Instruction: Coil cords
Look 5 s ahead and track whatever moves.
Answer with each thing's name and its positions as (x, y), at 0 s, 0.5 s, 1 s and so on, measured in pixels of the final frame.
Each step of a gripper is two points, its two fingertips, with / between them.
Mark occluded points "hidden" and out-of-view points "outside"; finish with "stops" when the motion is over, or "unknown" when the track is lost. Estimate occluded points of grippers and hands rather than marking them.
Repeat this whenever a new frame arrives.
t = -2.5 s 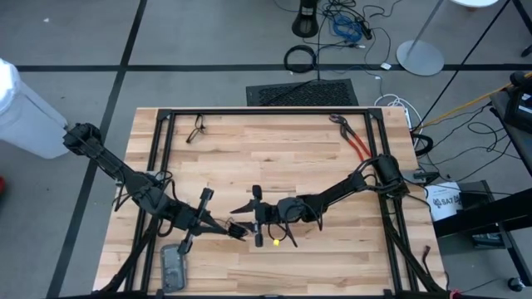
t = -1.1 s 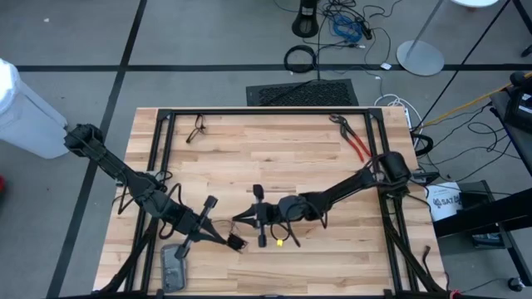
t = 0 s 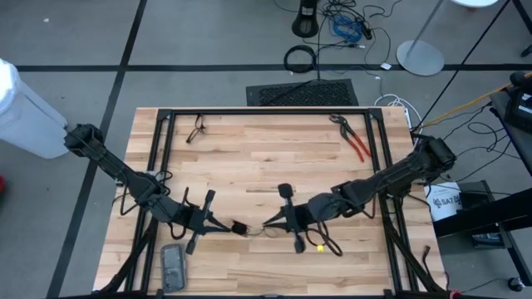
black power adapter with cord: (243, 229) (243, 235) (244, 241) (244, 247) (247, 249) (250, 251) (253, 244) (247, 215) (236, 200) (236, 202) (242, 211)
robot's left gripper: (229, 231)/(229, 231) (227, 236)/(227, 236) (227, 242)/(227, 242) (228, 256)/(228, 256) (230, 262)/(230, 262) (230, 265)/(230, 265) (239, 248)/(239, 248) (225, 215)/(225, 215) (207, 194)/(207, 194) (215, 196)/(215, 196) (223, 212)/(223, 212)
robot's right gripper: (264, 226)/(264, 226) (272, 232)/(272, 232) (272, 239)/(272, 239) (263, 219)/(263, 219) (254, 211)/(254, 211) (268, 208)/(268, 208) (294, 222)/(294, 222) (299, 218)/(299, 218) (297, 205)/(297, 203) (274, 205)/(274, 200) (246, 214)/(245, 205)

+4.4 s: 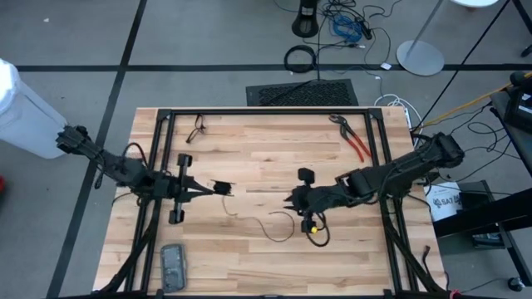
black power adapter with cord: (234, 200) (242, 209) (245, 216) (243, 222) (243, 223) (243, 231) (244, 238) (246, 237) (252, 228) (248, 225) (239, 221)
robot's left gripper: (213, 194)/(213, 194) (222, 209)/(222, 209) (226, 217)/(226, 217) (224, 224)/(224, 224) (224, 224)/(224, 224) (224, 233)/(224, 233) (225, 246)/(225, 246) (227, 243)/(227, 243) (234, 229)/(234, 229) (227, 225)/(227, 225) (211, 216)/(211, 216)
robot's right gripper: (284, 206)/(283, 201) (250, 213)/(249, 204) (239, 210)/(239, 200) (238, 219)/(237, 208) (237, 218)/(237, 215) (237, 213)/(237, 213) (237, 211)/(237, 211) (249, 216)/(249, 216) (266, 232)/(266, 232) (276, 223)/(276, 223) (270, 208)/(270, 206)

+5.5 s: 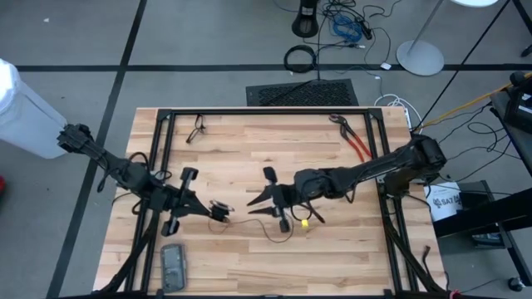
black power adapter with cord: (231, 218) (233, 222) (235, 226) (238, 229) (237, 229) (237, 229) (237, 229) (238, 229) (240, 228) (242, 233) (245, 228)
robot's left gripper: (209, 215)/(209, 215) (213, 221)/(213, 221) (216, 227)/(216, 227) (219, 230)/(219, 230) (218, 230)/(218, 230) (218, 230)/(218, 230) (218, 230)/(218, 230) (218, 230)/(218, 230) (227, 227)/(227, 227) (222, 239)/(222, 239) (226, 237)/(226, 237)
robot's right gripper: (248, 211)/(247, 205) (232, 212)/(231, 203) (226, 209)/(225, 199) (226, 215)/(224, 205) (225, 221)/(222, 210) (224, 219)/(223, 213) (223, 217)/(222, 212) (223, 218)/(222, 212) (223, 215)/(223, 215) (224, 208)/(224, 208) (241, 197)/(241, 197)

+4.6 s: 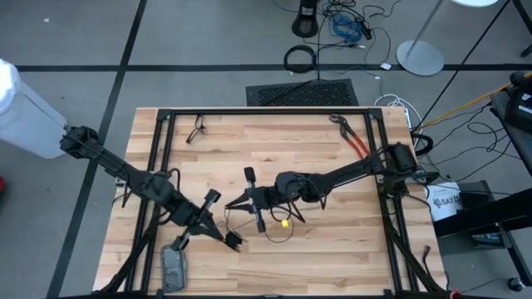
black power adapter with cord: (242, 234) (245, 226) (244, 227) (239, 232) (243, 231) (250, 228) (255, 224) (252, 220) (248, 216) (246, 216) (244, 219)
robot's left gripper: (222, 240)/(222, 240) (227, 235)/(227, 235) (221, 218)/(221, 218) (211, 237)/(211, 237) (226, 246)/(226, 246) (232, 246)/(232, 246) (231, 228)/(231, 228) (219, 220)/(219, 220) (215, 217)/(215, 217) (207, 221)/(207, 221) (210, 224)/(210, 224)
robot's right gripper: (225, 205)/(225, 205) (246, 198)/(246, 198) (265, 211)/(265, 211) (257, 208)/(257, 208) (255, 191)/(255, 191) (265, 189)/(265, 189) (284, 207)/(284, 207) (288, 212)/(288, 211) (294, 213)/(293, 209) (284, 230)/(283, 227) (252, 220)/(251, 213)

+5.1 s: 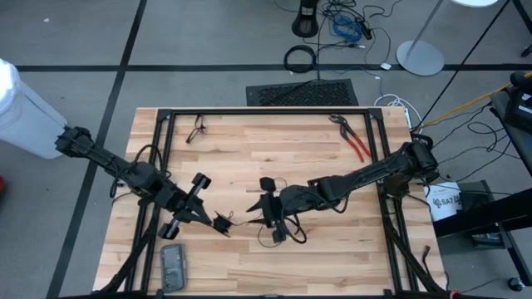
robot's left gripper: (211, 225)/(211, 225) (219, 229)/(219, 229) (220, 229)/(220, 229) (219, 236)/(219, 236) (224, 230)/(224, 230) (223, 223)/(223, 223) (217, 221)/(217, 221) (211, 229)/(211, 229) (211, 230)/(211, 230) (212, 231)/(212, 231) (219, 235)/(219, 235)
robot's right gripper: (248, 221)/(246, 212) (236, 225)/(234, 213) (235, 222)/(234, 218) (235, 208)/(235, 208) (251, 212)/(251, 212) (275, 223)/(275, 223) (277, 221)/(277, 221) (284, 235)/(283, 233) (270, 230)/(268, 224) (238, 222)/(236, 211) (232, 220)/(231, 210)

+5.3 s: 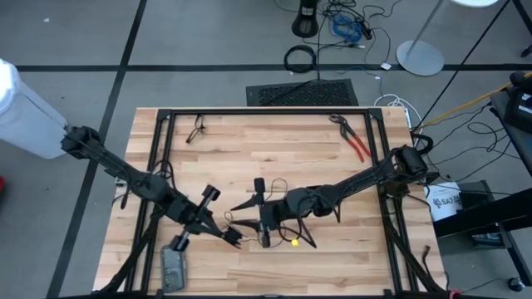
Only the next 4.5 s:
black power adapter with cord: (249, 227) (250, 227) (251, 228) (252, 227) (253, 223) (251, 223) (250, 225) (253, 229) (255, 231) (261, 228)
robot's left gripper: (221, 237)/(221, 237) (223, 238)/(223, 238) (220, 248)/(220, 248) (231, 234)/(231, 234) (221, 227)/(221, 227) (217, 224)/(217, 224) (214, 228)/(214, 228) (226, 248)/(226, 248) (231, 249)/(231, 249) (236, 240)/(236, 240)
robot's right gripper: (231, 220)/(230, 210) (231, 218)/(231, 218) (235, 210)/(235, 210) (258, 215)/(258, 215) (271, 222)/(271, 222) (271, 236)/(271, 236) (256, 228)/(256, 228) (246, 209)/(246, 209) (256, 210)/(256, 210) (283, 216)/(283, 216)

